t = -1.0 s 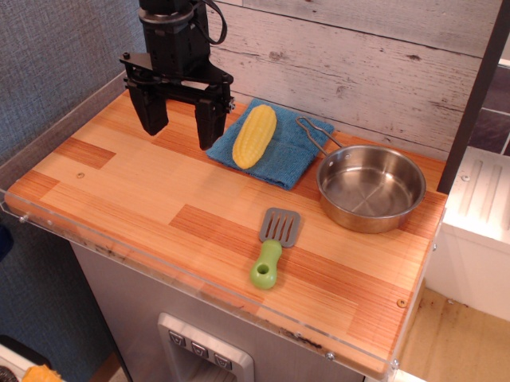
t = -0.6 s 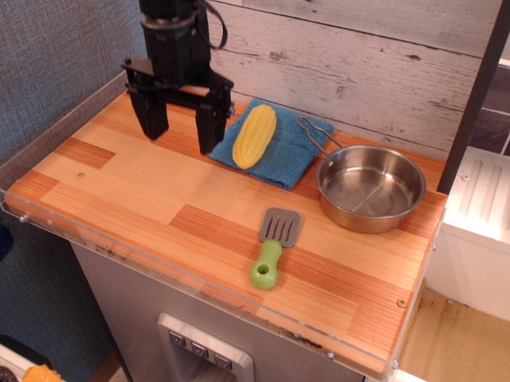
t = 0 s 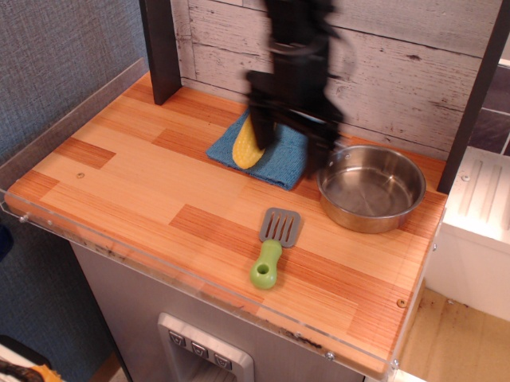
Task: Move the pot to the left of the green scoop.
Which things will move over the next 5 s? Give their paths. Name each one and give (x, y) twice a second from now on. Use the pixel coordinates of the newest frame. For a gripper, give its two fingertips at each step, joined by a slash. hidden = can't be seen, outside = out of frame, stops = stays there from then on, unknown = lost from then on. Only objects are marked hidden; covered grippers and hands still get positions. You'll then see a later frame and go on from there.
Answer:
silver metal pot: (370, 187) (370, 187) (370, 187) (368, 184) (375, 179) (344, 151) (285, 109) (207, 124) (116, 177) (133, 180) (149, 182)
black robot gripper: (265, 144)/(312, 172) (359, 172)/(401, 210) (367, 186)/(406, 224) (372, 203)/(399, 231) (387, 212)/(399, 228) (365, 186)/(371, 195) (317, 137)/(324, 145) (241, 145)/(248, 153) (147, 191)/(154, 199) (157, 181)/(177, 194) (167, 171)/(199, 188)

